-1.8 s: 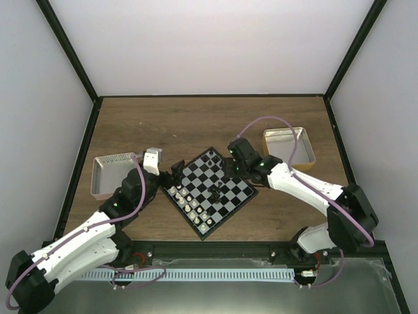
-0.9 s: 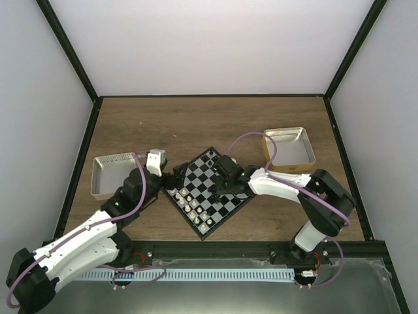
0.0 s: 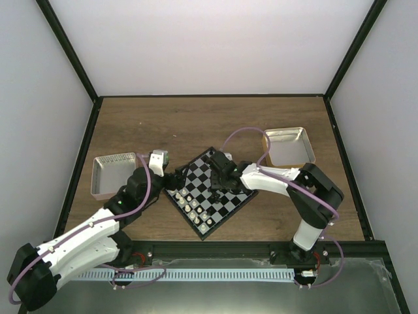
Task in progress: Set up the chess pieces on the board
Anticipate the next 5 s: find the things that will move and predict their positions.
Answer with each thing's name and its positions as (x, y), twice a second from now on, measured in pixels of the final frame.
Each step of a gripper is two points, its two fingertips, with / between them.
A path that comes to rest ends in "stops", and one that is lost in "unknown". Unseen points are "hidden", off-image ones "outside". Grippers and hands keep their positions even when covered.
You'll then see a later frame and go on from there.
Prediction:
left gripper: (189, 166)/(185, 179) (190, 168)/(187, 180) (193, 169)/(190, 179) (205, 170)/(205, 178) (217, 173)/(218, 179) (218, 172)/(219, 179) (219, 172)/(219, 178) (219, 178)/(218, 184) (220, 189)/(217, 195) (220, 198)/(216, 204) (220, 204)/(215, 209)
right gripper: (212, 186)/(217, 189) (212, 181)/(216, 185) (211, 175)/(215, 180) (214, 169)/(217, 175) (217, 164)/(219, 171) (217, 166)/(219, 173) (216, 168)/(219, 175) (221, 167)/(224, 175) (234, 165)/(236, 175) (246, 167)/(247, 178) (258, 173)/(256, 185)

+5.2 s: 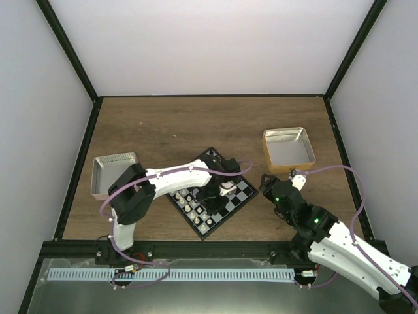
left gripper: (220, 207)/(214, 212) (219, 206)/(212, 210) (217, 204)/(210, 208) (215, 198)/(208, 201) (213, 195)/(206, 197) (213, 195)/(206, 197) (214, 192)/(207, 194) (202, 182)/(195, 183) (205, 183)/(198, 184) (207, 183)/(200, 184) (209, 182)/(202, 183)

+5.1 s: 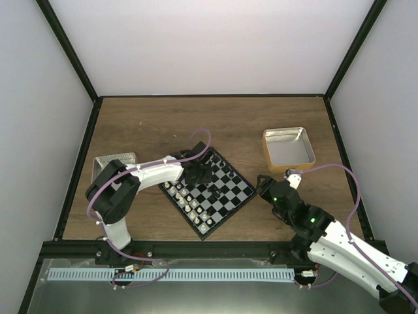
left gripper: (210, 181)/(203, 183) (209, 181)/(204, 183) (209, 180)/(205, 184) (209, 179)/(206, 184) (215, 185)/(213, 189) (216, 182)/(214, 186) (217, 179)/(215, 184) (209, 169)/(207, 178) (203, 166)/(202, 175) (200, 164)/(197, 175) (199, 165)/(196, 177)
right gripper: (259, 176)/(256, 190) (247, 180)/(247, 194) (234, 184)/(238, 198) (222, 188)/(229, 202) (214, 185)/(218, 196) (214, 185)/(218, 195) (218, 183)/(221, 193) (224, 177)/(226, 189) (242, 178)/(245, 188) (243, 182)/(247, 191) (242, 183)/(247, 192)

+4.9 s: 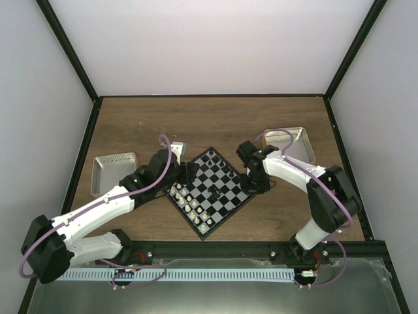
left gripper: (199, 165)/(196, 177) (199, 165)/(196, 177) (198, 165)/(196, 177) (196, 167)/(195, 178) (195, 169)/(193, 180) (194, 170)/(193, 181) (194, 170)/(193, 181) (195, 171)/(193, 181) (202, 175)/(199, 183) (209, 179)/(207, 186) (216, 184)/(215, 189)
right gripper: (242, 183)/(247, 192) (240, 182)/(245, 191) (241, 180)/(245, 190) (236, 182)/(239, 191) (225, 186)/(229, 195) (218, 188)/(222, 197) (217, 189)/(220, 197) (215, 189)/(219, 196) (219, 192)/(223, 199) (223, 189)/(224, 198) (218, 188)/(221, 197)

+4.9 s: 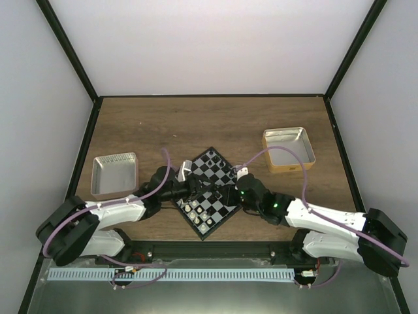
left gripper: (216, 184)/(215, 189) (216, 184)/(215, 189) (217, 184)/(216, 189) (217, 180)/(214, 185) (219, 177)/(214, 181) (224, 181)/(219, 184) (226, 179)/(221, 182) (225, 179)/(220, 181) (219, 185)/(214, 187) (215, 190)/(210, 192) (214, 191)/(209, 193)
right gripper: (218, 188)/(221, 197) (217, 188)/(220, 197) (216, 188)/(219, 197) (223, 188)/(224, 197) (242, 184)/(240, 195) (252, 182)/(249, 194) stops

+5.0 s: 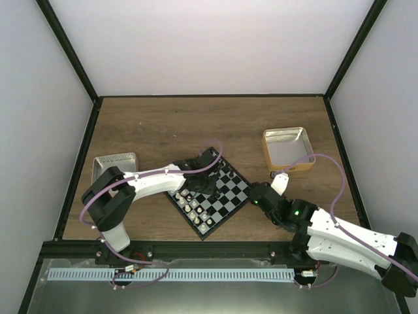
left gripper: (214, 191)/(209, 193) (216, 186)/(211, 188) (222, 184)/(216, 187) (227, 182)/(222, 185) (232, 181)/(227, 183) (221, 190)/(216, 192) (217, 196)/(211, 198) (216, 196)/(211, 198) (220, 190)/(214, 193) (231, 188)/(226, 190) (236, 188)/(231, 191)
right gripper: (251, 184)/(249, 196) (252, 184)/(250, 196) (253, 184)/(250, 196) (254, 185)/(251, 197) (255, 185)/(252, 197) (253, 185)/(250, 197) (251, 185)/(249, 197) (251, 185)/(249, 197) (251, 185)/(249, 197) (256, 186)/(252, 197) (260, 187)/(256, 199)

